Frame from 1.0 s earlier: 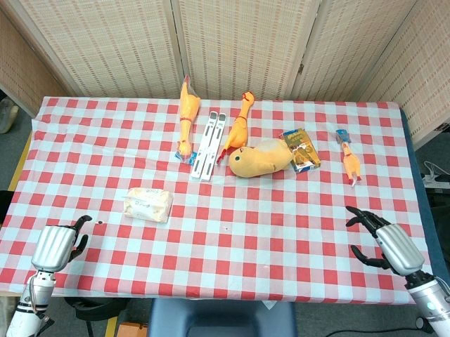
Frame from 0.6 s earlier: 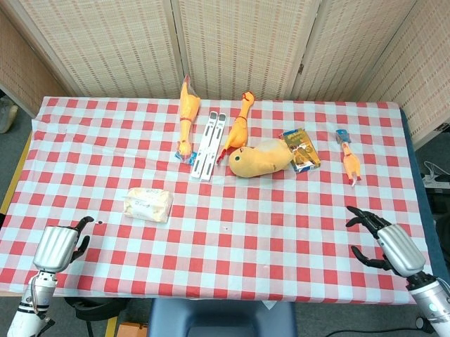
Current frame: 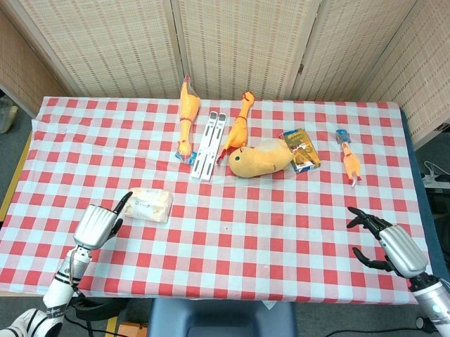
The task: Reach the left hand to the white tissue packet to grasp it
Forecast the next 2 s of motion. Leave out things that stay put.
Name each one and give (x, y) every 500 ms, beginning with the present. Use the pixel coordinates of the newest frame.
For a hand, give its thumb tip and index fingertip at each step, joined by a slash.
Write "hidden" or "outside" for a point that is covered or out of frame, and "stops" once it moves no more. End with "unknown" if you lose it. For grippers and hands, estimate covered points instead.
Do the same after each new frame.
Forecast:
white tissue sheet: (147, 201) (147, 201) (147, 201) (144, 201) (133, 201)
left robot hand: (121, 219)/(132, 192) (136, 206)/(144, 192) (142, 203)/(147, 193) (132, 197)/(135, 193) (102, 191)/(105, 187)

